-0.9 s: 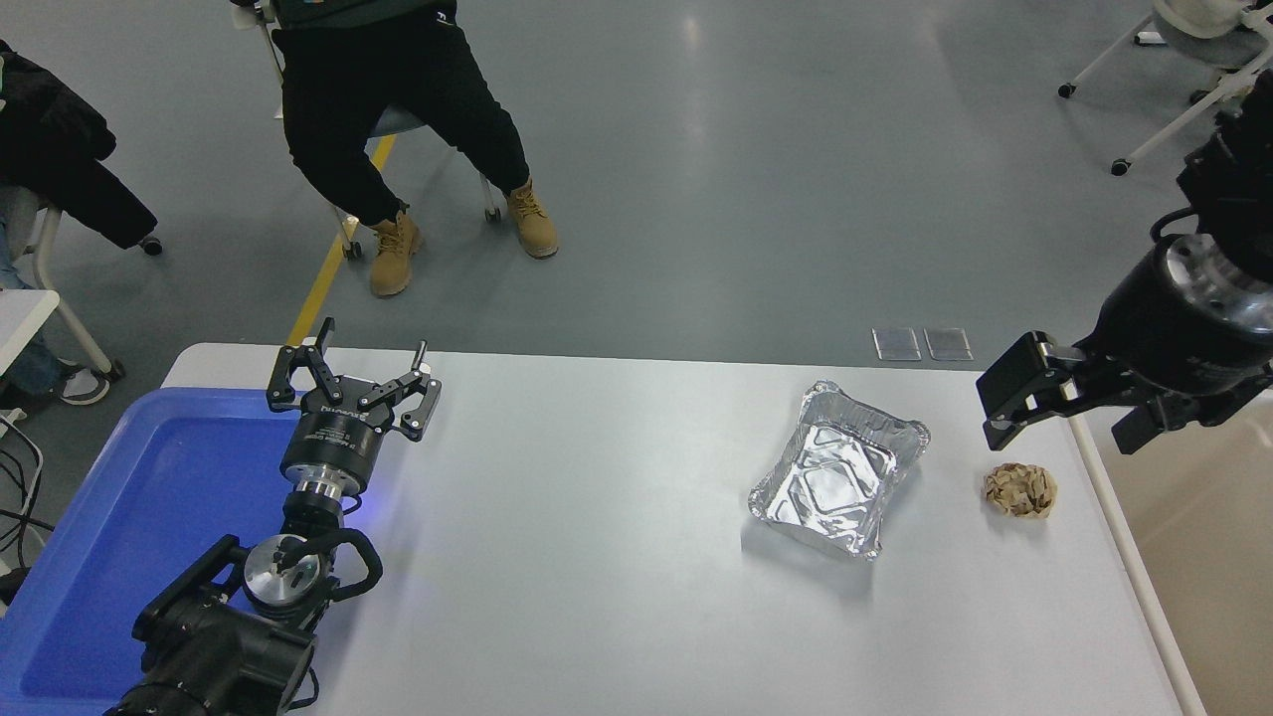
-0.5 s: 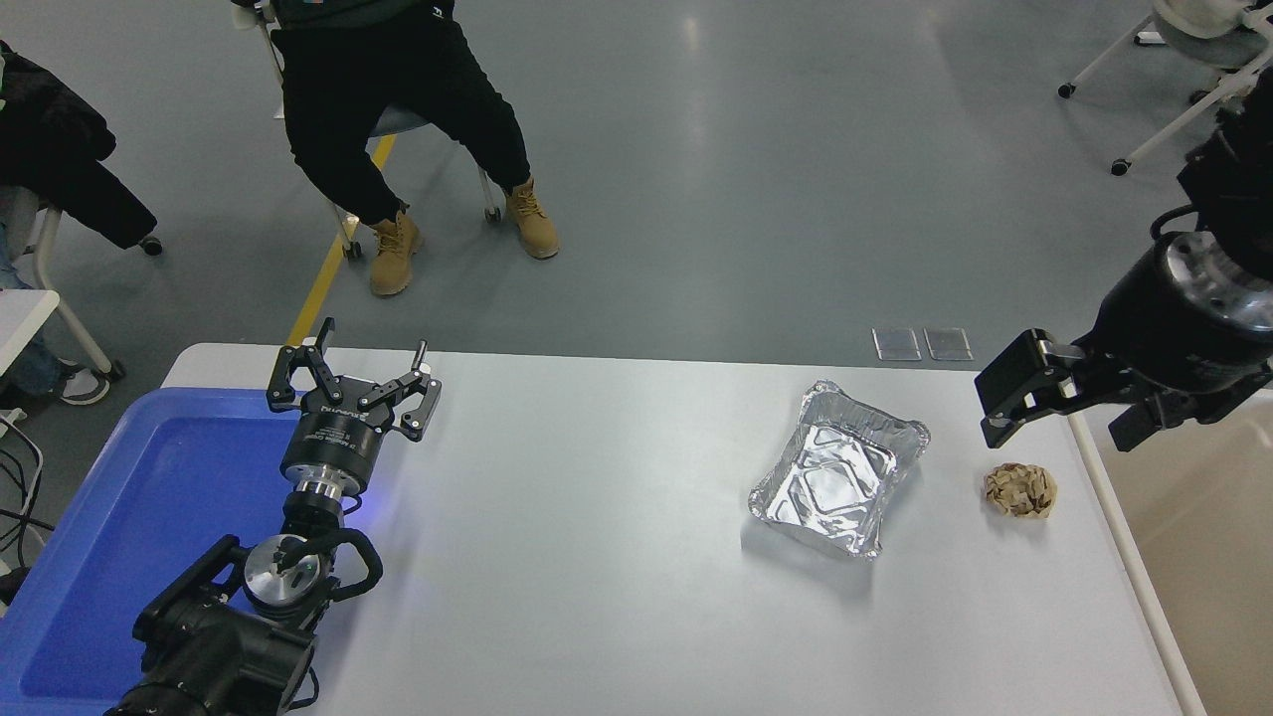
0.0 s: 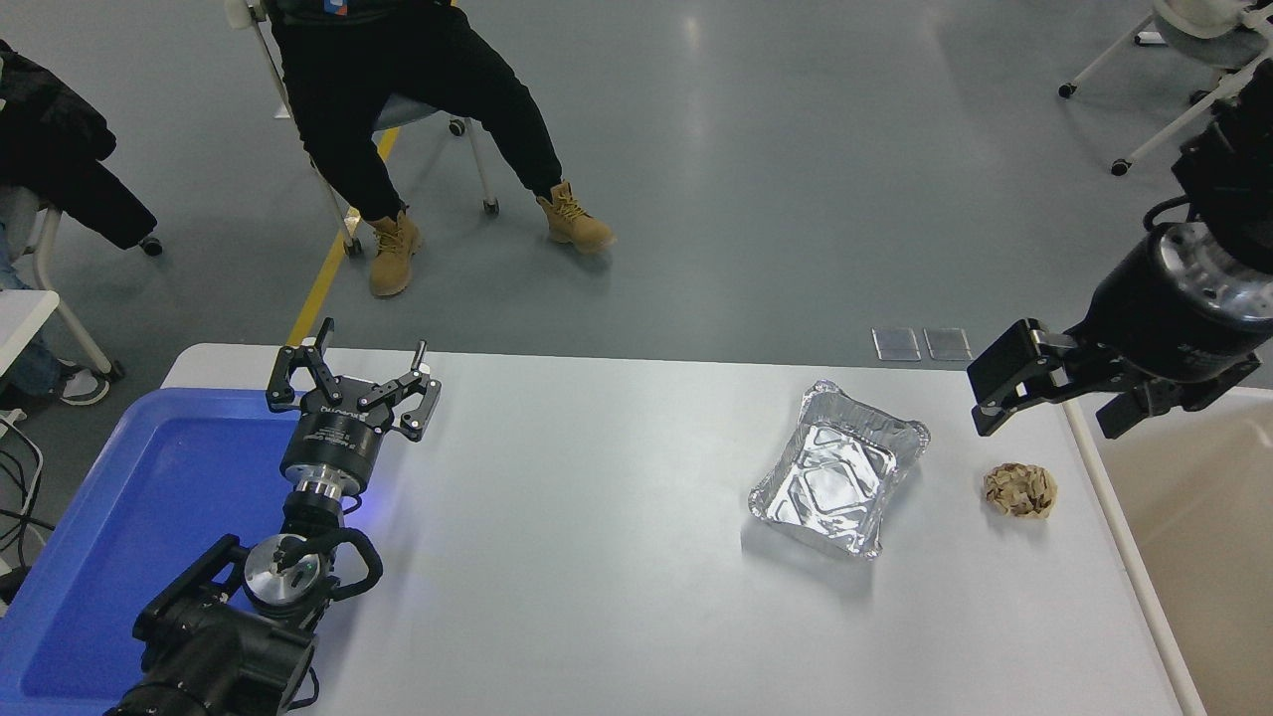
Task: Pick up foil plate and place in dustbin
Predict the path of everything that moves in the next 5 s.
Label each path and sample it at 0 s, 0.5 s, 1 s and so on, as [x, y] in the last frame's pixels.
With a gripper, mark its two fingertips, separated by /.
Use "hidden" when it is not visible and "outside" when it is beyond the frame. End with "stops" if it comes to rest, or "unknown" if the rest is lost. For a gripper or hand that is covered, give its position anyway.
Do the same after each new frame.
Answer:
silver foil plate: [839, 469] [839, 469] [839, 469] [839, 469] [839, 469] [839, 469] [840, 470] [842, 469] [851, 425] [940, 288] [1087, 212]
robot's right gripper: [988, 415]/[1105, 420] [964, 376]/[1065, 380] [875, 402]/[962, 407] [855, 428]/[934, 454] [870, 450]/[941, 486] [872, 470]/[933, 503] [886, 487]/[903, 496] [898, 491]/[898, 491] [911, 430]/[911, 430] [1001, 291]/[1001, 291] [1179, 196]/[1179, 196]

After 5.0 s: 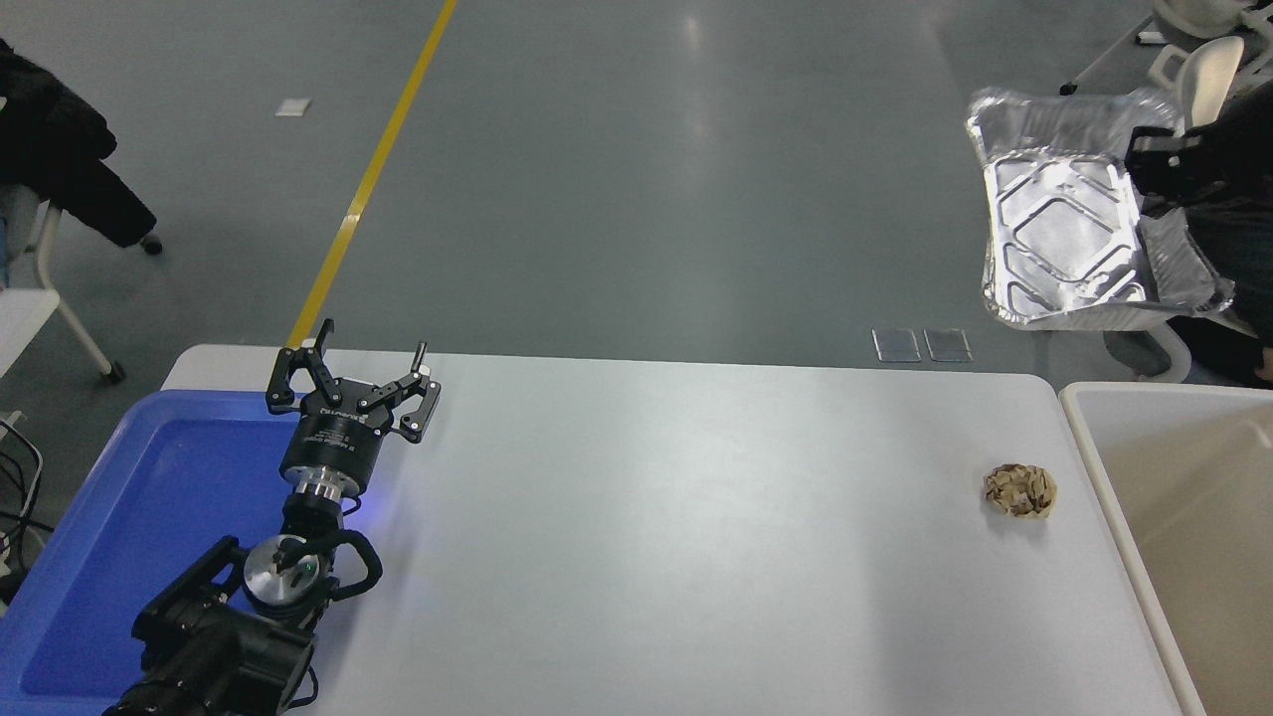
silver foil plate: [1090, 211] hidden hidden [1243, 533] [1208, 563] hidden hidden hidden hidden hidden hidden
robot's right gripper: [1189, 192]/[1189, 192] outside outside outside outside outside outside [1156, 231]/[1215, 298] [1014, 285]/[1109, 315] [915, 335]/[1021, 342] [909, 397]/[1022, 397]

